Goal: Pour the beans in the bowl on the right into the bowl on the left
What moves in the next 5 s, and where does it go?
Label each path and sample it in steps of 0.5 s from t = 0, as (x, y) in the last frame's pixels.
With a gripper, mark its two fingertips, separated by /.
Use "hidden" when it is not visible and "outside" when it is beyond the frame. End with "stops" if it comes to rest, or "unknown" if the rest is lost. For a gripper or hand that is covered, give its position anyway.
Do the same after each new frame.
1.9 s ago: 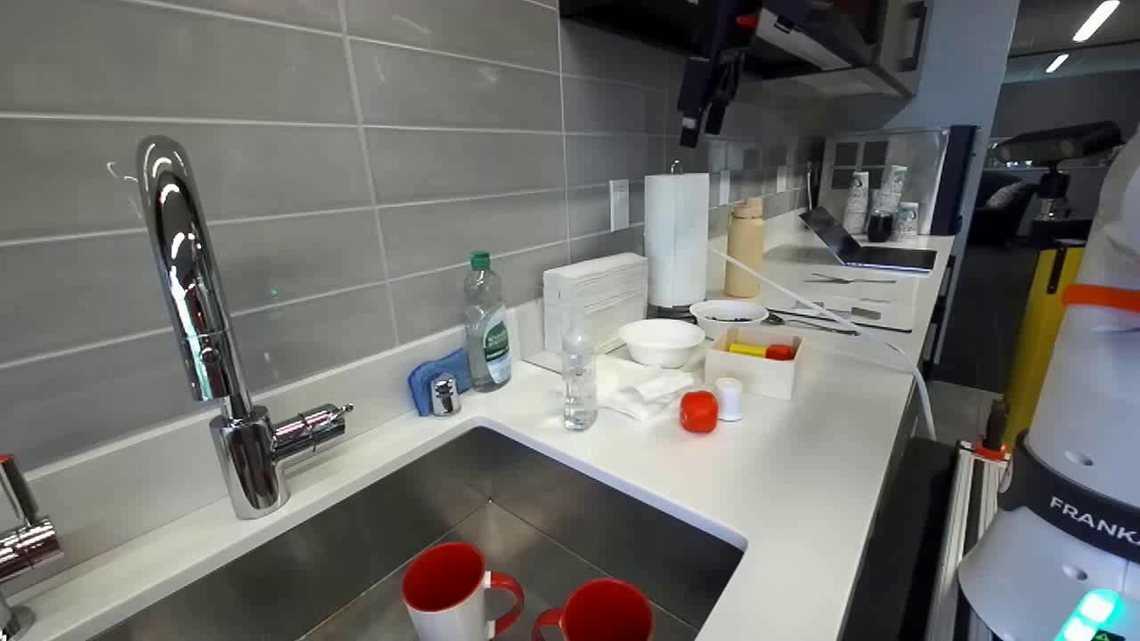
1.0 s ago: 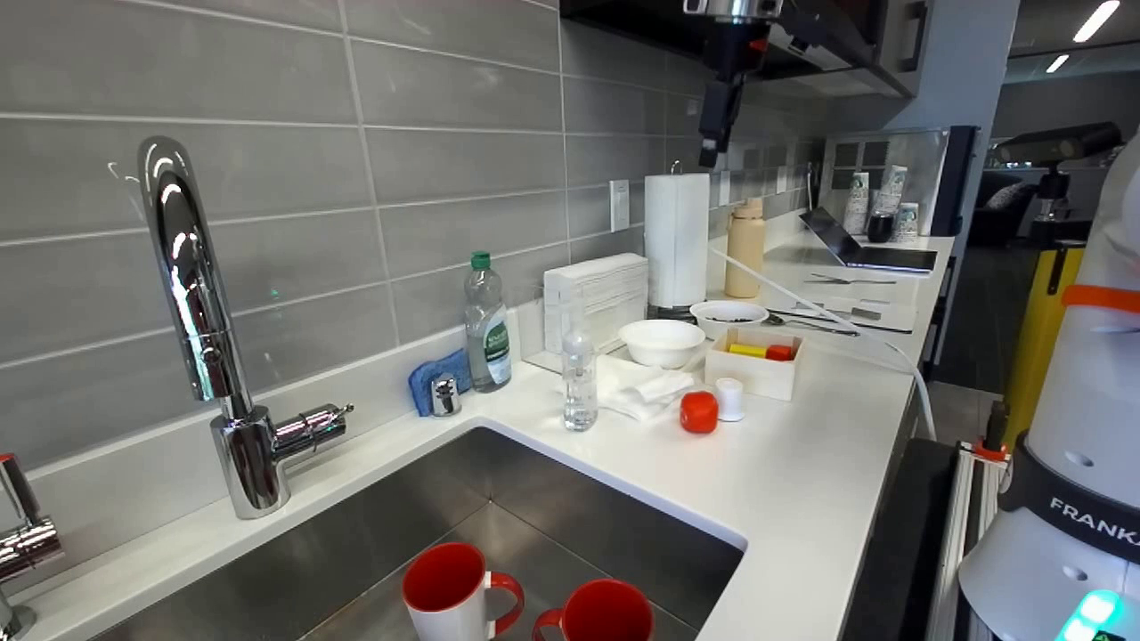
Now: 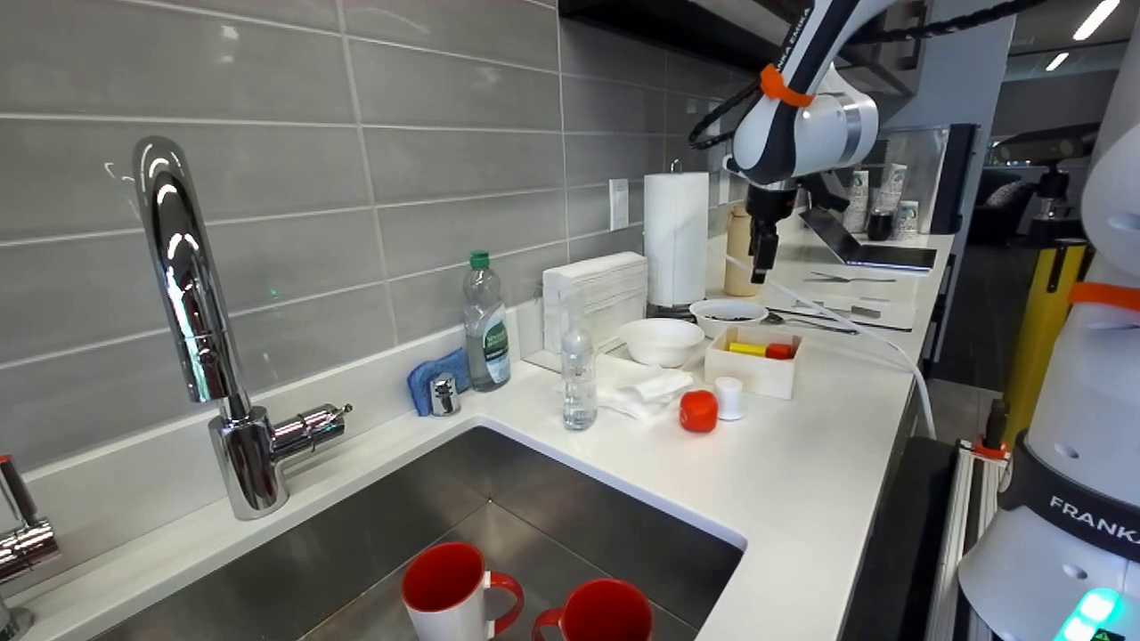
white bowl: (729, 319) (729, 319) (729, 319) (728, 319) (726, 319) (724, 319) (727, 313) (732, 305) (737, 297) stops
gripper: (753, 255)/(757, 280) (760, 278)/(768, 306) (765, 295)/(774, 322) (760, 303)/(766, 331) (755, 308)/(761, 336) (737, 309)/(745, 337) (737, 321)/(741, 336) (737, 325)/(737, 325) (751, 308)/(751, 308) (766, 297)/(766, 297) (762, 299)/(762, 299)

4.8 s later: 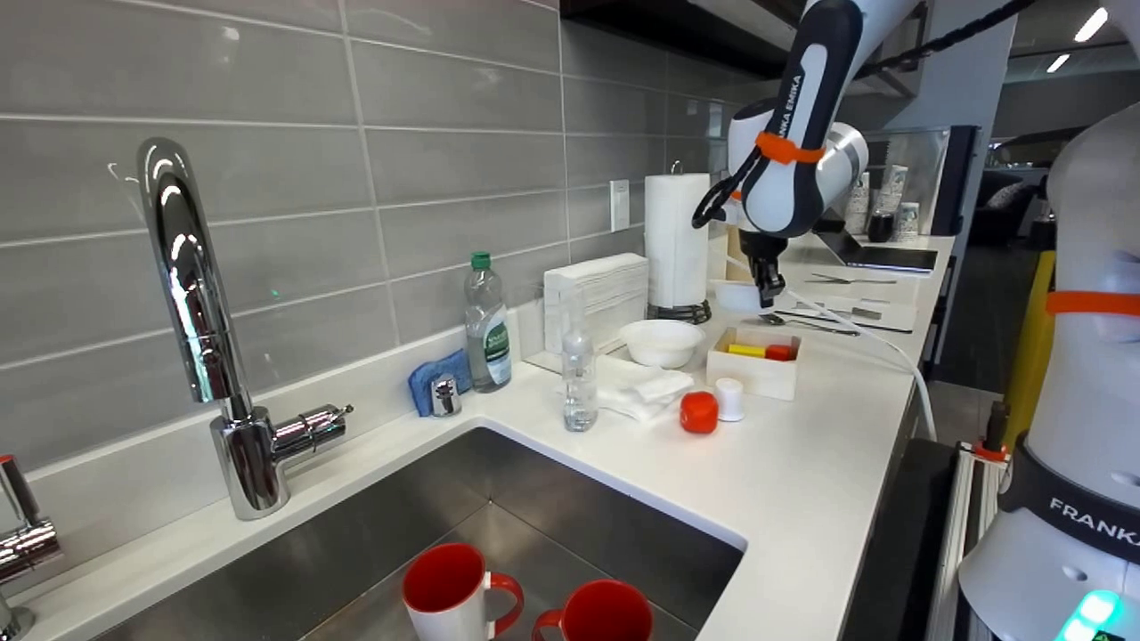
white bowl: (745, 296) (733, 292) (726, 286) (723, 285) (709, 289) (680, 292) (661, 295) (663, 292) (673, 287) stops
gripper: (764, 302)/(764, 302) (757, 298)/(757, 298) (747, 290)/(747, 290) (750, 286)/(750, 286) (736, 290)/(736, 290) (706, 292)/(706, 292) (680, 296)/(680, 296) (687, 286)/(687, 286) (696, 278)/(696, 278) (696, 272)/(696, 272) (689, 265)/(689, 265)

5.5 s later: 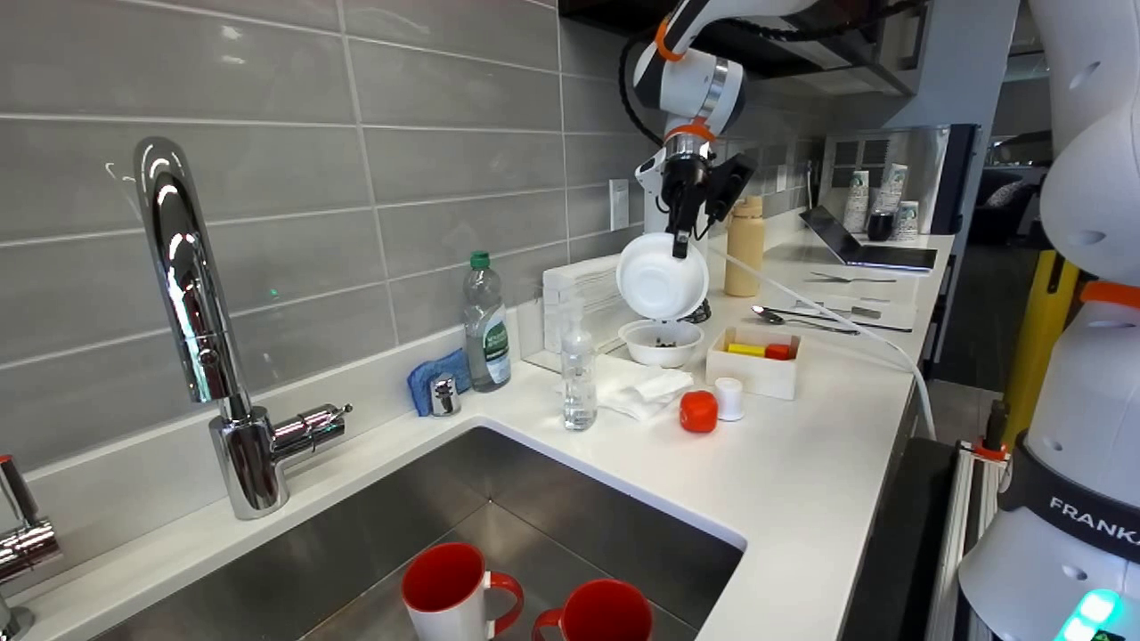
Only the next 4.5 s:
white bowl: (663, 276) (663, 269) (663, 263) (663, 256) (663, 246) (665, 246) (671, 259) (685, 277) (711, 280) (737, 281)
gripper: (682, 260)/(682, 260) (685, 251)/(685, 251) (684, 239)/(684, 239) (680, 230)/(680, 230) (677, 213)/(677, 213) (677, 217)/(677, 217) (679, 248)/(679, 248) (694, 274)/(694, 274) (717, 289)/(717, 289) (752, 293)/(752, 293)

